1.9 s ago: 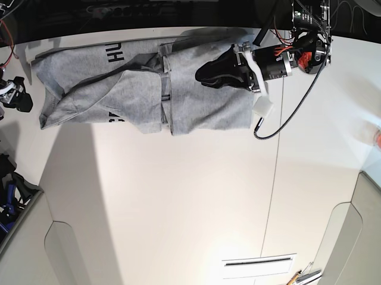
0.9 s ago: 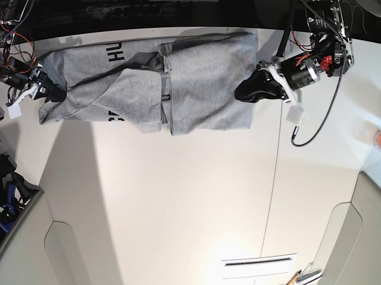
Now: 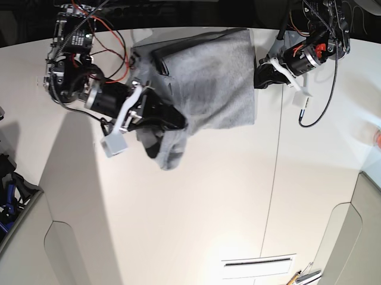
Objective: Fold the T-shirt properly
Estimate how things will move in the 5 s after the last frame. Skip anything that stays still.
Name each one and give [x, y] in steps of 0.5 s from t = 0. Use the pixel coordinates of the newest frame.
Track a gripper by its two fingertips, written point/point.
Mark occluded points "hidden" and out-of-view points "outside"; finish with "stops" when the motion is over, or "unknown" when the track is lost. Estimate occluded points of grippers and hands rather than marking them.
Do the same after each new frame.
robot's left gripper: [251, 80]/[250, 80] [251, 80]/[250, 79] [251, 80]/[250, 80] [251, 80]/[250, 80] [251, 80]/[250, 80] [250, 80]/[250, 80] [267, 87]/[266, 87] [256, 98]/[256, 97] [221, 68]/[221, 67] [240, 106]/[239, 106] [243, 154]/[242, 154]
robot's right gripper: [174, 128]/[173, 128] [226, 104]/[219, 110] [221, 121]/[205, 134] [121, 128]/[121, 128] [189, 91]/[189, 91] [260, 37]/[260, 37] [205, 98]/[205, 98] [167, 131]/[167, 131] [188, 110]/[188, 110] [172, 97]/[172, 97] [168, 119]/[168, 119]

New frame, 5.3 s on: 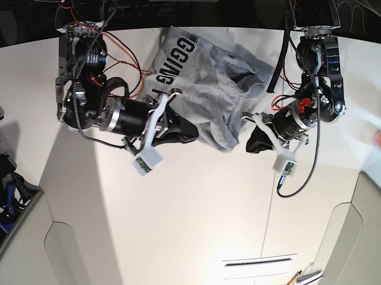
gray T-shirt with black lettering: [205, 88] [198, 94] [140, 107] [62, 113] [58, 113] stops
robot's left gripper: [243, 148]/[242, 148] [284, 151]/[284, 150] [285, 145]/[284, 145] [284, 145]/[283, 145] [282, 146]/[281, 145] [299, 110]/[298, 110] [316, 26]/[315, 26] outside outside outside [242, 13]/[241, 13]
robot's right gripper: [189, 137]/[189, 137] [209, 96]/[209, 96] [115, 131]/[115, 131] [53, 126]/[53, 126] [44, 188]/[44, 188] [59, 123]/[59, 123] [41, 55]/[41, 55] [14, 24]/[14, 24] [26, 14]/[26, 14] outside [128, 15]/[128, 15]

